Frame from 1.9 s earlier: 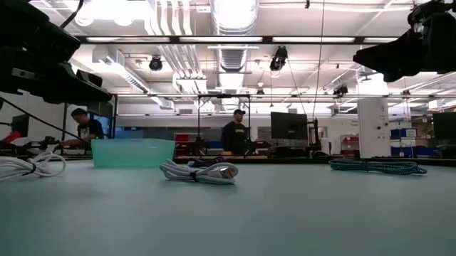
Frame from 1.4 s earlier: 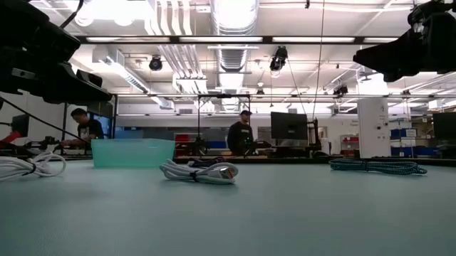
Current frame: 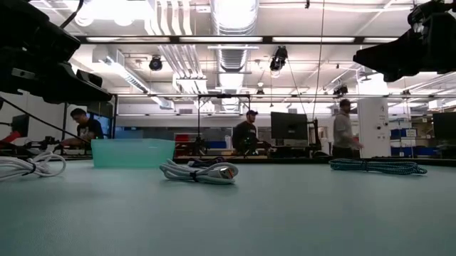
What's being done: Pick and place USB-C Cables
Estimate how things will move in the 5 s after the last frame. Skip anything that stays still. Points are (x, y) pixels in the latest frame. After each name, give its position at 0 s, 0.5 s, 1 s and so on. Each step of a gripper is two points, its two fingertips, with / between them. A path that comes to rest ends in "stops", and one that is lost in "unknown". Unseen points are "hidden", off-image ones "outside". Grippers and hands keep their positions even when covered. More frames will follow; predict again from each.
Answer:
robot's left gripper: (105, 103)/(105, 103) (106, 103)/(105, 103) (106, 103)/(105, 103) (105, 103)/(105, 103) (111, 84)/(111, 84) (117, 45)/(117, 44) (118, 27)/(118, 27) (119, 15)/(118, 14) (121, 10)/(121, 10) (123, 14)/(123, 13) (125, 17)/(125, 17)
robot's right gripper: (358, 68)/(355, 70) (358, 68)/(355, 70) (358, 68)/(355, 70) (358, 68)/(355, 70) (358, 68)/(355, 70) (356, 52)/(354, 54) (356, 51)/(354, 54) (359, 27)/(357, 33) (347, 15)/(346, 19) (319, 30)/(319, 31) (331, 84)/(331, 84)

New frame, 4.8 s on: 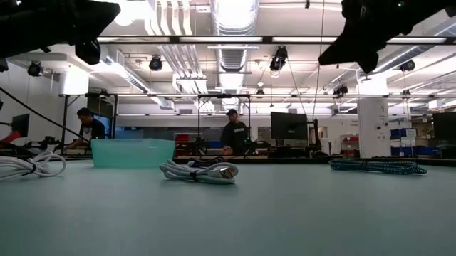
teal braided cable bundle: (378, 166) (378, 166) (378, 166) (378, 166) (378, 166) (376, 165) (370, 159) (363, 153) (308, 106) (266, 58) (252, 38)
robot's left gripper: (123, 14)/(123, 13) (126, 22)/(126, 22) (126, 22)/(126, 22) (127, 24)/(127, 24) (127, 23)/(127, 23) (127, 23)/(127, 23) (126, 20)/(126, 19) (121, 6)/(121, 6) (124, 1)/(124, 0) outside outside
robot's right gripper: (321, 61)/(321, 61) (349, 104)/(350, 104) (371, 143)/(371, 143) (367, 153)/(373, 153) (355, 163)/(364, 162) (361, 174)/(367, 172) (364, 173)/(364, 173) (350, 155)/(350, 155) (290, 102)/(290, 102) (260, 54)/(260, 55) (245, 32)/(245, 33)

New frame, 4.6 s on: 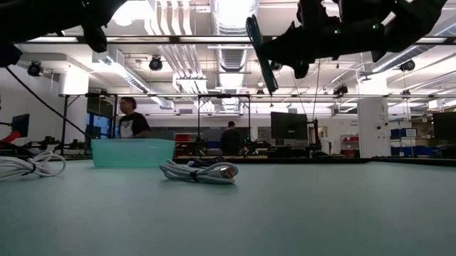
teal braided cable bundle: (261, 55) (250, 34) (249, 28) (249, 32) (249, 36) (249, 38) (249, 39) (248, 39) (230, 44) (181, 54) (145, 53)
robot's left gripper: outside outside (197, 3)/(197, 3) (219, 7)/outside (237, 18)/(243, 4) (245, 27)/(252, 16) (248, 21)/(250, 18) (250, 21)/(250, 20) (239, 25)/(239, 25) (198, 48)/(199, 47) (159, 54)/(158, 54)
robot's right gripper: (255, 51)/(255, 51) (245, 29)/(245, 30) (246, 22)/(246, 23) (244, 26)/(244, 26) (243, 30)/(243, 31) (243, 31)/(243, 32) (243, 33)/(243, 33) (243, 30)/(242, 35) (251, 23)/(249, 33) (263, 24)/(262, 34) (263, 26)/(262, 35)

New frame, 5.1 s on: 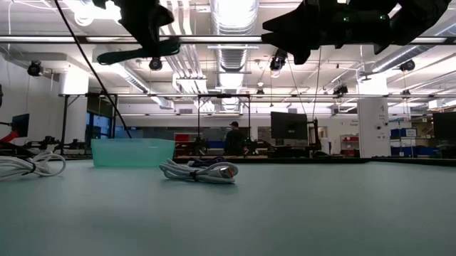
teal braided cable bundle: (138, 53) (145, 78) (145, 97) (143, 117) (140, 127) (139, 133) (139, 137) (137, 144) (133, 154) (133, 156) (133, 159)
robot's left gripper: (157, 58)/(156, 58) (157, 83)/(156, 83) (158, 102)/(158, 102) (153, 120)/(152, 121) (151, 129)/(150, 130) (152, 133)/(151, 133) (149, 136)/(149, 136) (148, 146)/(148, 146) (147, 153)/(147, 153) (148, 153)/(146, 154) (147, 149)/(145, 150)
robot's right gripper: (263, 26)/(262, 36) (263, 33)/(262, 42) (263, 33)/(262, 42) (263, 33)/(262, 42) (262, 35)/(262, 44) stops

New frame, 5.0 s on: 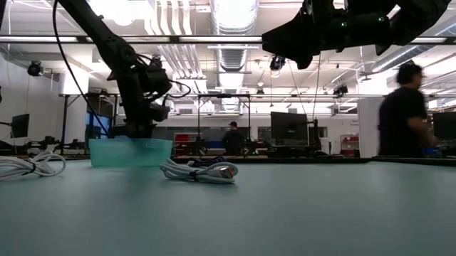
robot's left gripper: (147, 149)/(145, 150) (149, 146)/(146, 149) (157, 126)/(152, 131) (170, 88)/(174, 88) (155, 87)/(158, 78) (173, 89)/(169, 79) (188, 130)/(178, 130) (187, 148)/(178, 149) (183, 157)/(174, 160) (188, 168)/(180, 172) (186, 175)/(182, 177)

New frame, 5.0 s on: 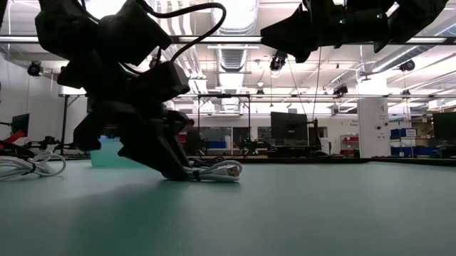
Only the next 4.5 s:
white cable bundle with orange plug: (201, 171) (201, 171) (199, 150) (196, 87) (173, 76) (151, 78) (132, 102) (125, 111) (126, 119) (140, 131)
robot's left gripper: (186, 175)/(182, 177) (185, 175)/(183, 175) (185, 152)/(184, 152) (186, 91)/(185, 90) (169, 56)/(168, 55) (144, 79)/(144, 79) (123, 99)/(123, 99) (119, 108)/(118, 108) (129, 111)/(128, 111) (141, 129)/(140, 129)
robot's right gripper: (261, 32)/(261, 39) (261, 32)/(261, 39) (261, 34)/(261, 41) (261, 35)/(261, 41) (261, 37)/(261, 41) (261, 38)/(261, 41) (261, 41)/(261, 42) (261, 42)/(261, 43) stops

